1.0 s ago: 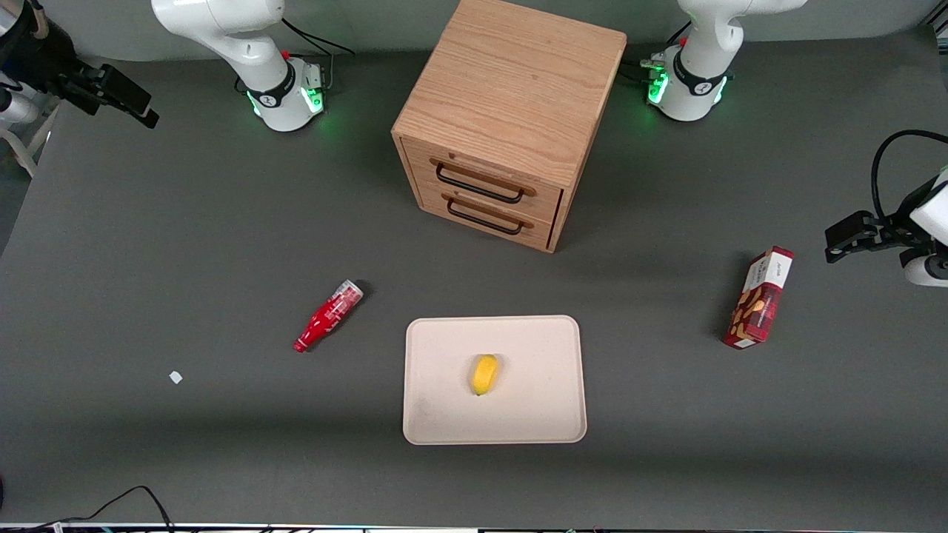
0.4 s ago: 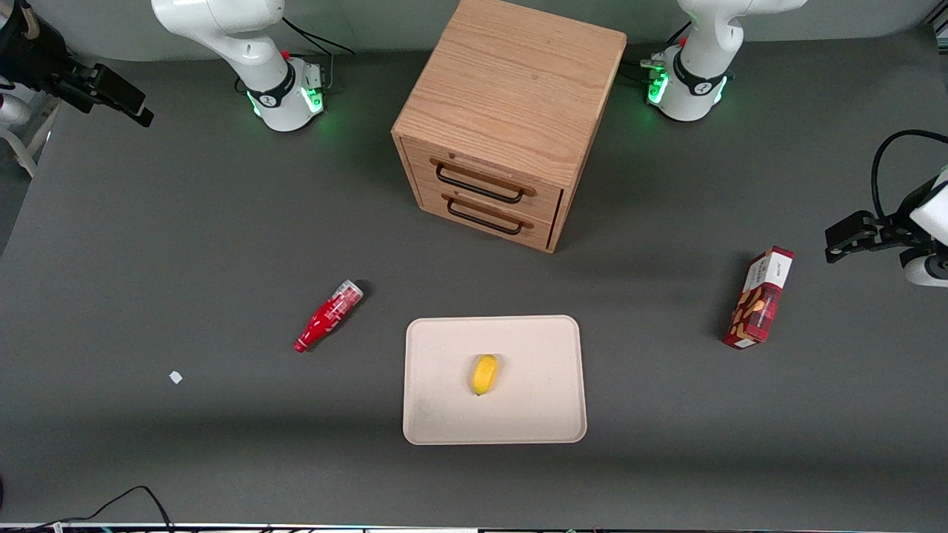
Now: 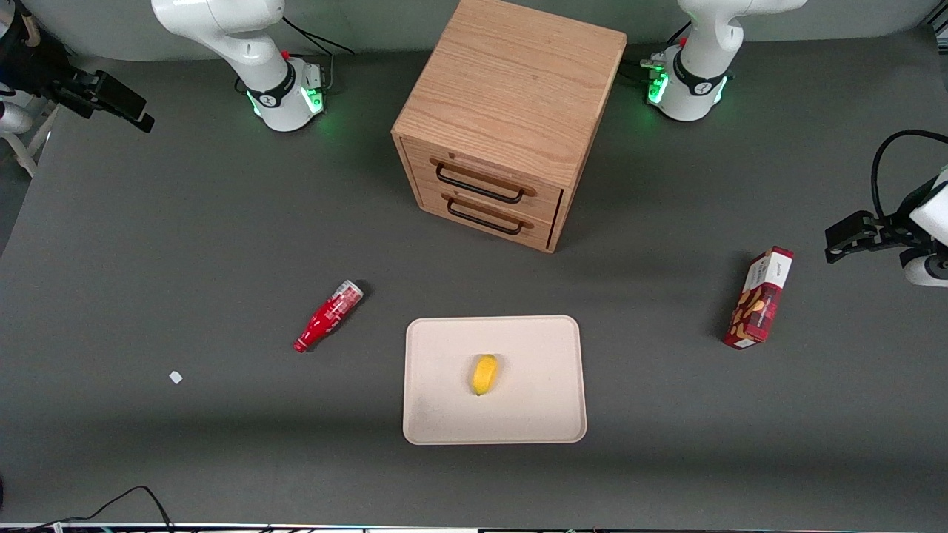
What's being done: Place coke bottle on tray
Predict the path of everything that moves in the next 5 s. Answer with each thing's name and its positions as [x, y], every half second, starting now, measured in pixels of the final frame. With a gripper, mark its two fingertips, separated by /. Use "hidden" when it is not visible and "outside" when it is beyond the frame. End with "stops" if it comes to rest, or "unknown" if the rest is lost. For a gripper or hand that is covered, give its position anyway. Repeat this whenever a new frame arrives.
red coke bottle: [329, 315] [329, 315] [329, 315] [329, 315] [329, 315] [328, 314] [329, 304] [333, 288] [390, 338] [414, 361] [422, 369]
gripper: [95, 113]/[150, 126] [151, 174]/[204, 189] [275, 265]/[311, 291] [309, 289]/[337, 315] [319, 298]/[345, 323] [331, 306]/[346, 319] [302, 292]/[324, 303] [315, 276]/[343, 282] [395, 343]/[417, 348] [413, 356]/[433, 362] [413, 361]/[437, 368]

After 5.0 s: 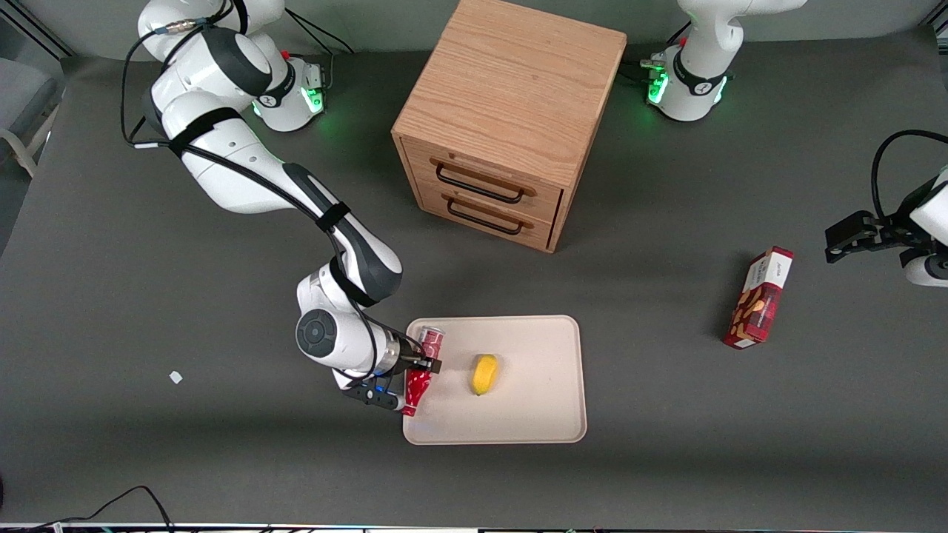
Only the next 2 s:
red coke bottle: [422, 369] [429, 371] [432, 372] [438, 373] [451, 376]
gripper: [414, 361]/[437, 367] [405, 361]/[440, 370] [402, 366]/[438, 374] [304, 291]/[356, 298] [141, 180]/[201, 191]

